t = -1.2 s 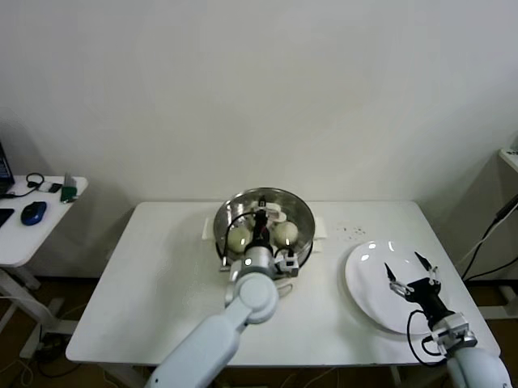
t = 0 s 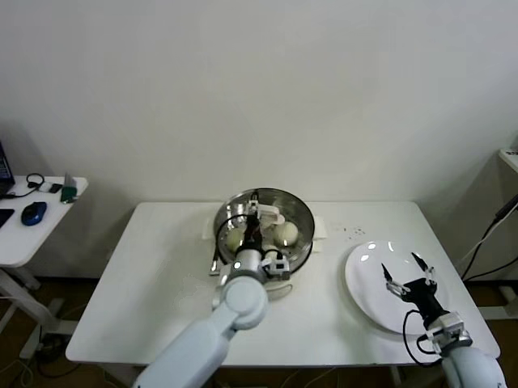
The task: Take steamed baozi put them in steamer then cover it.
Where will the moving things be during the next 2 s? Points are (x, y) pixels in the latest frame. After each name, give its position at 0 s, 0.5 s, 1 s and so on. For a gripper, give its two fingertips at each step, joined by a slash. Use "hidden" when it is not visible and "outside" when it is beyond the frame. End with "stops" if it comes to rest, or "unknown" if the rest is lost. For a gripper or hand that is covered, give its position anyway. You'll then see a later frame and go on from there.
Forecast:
robot's left gripper: (256, 193)/(258, 209) (247, 193)/(253, 218) (199, 197)/(219, 221) (145, 242)/(179, 252) (133, 269)/(170, 271)

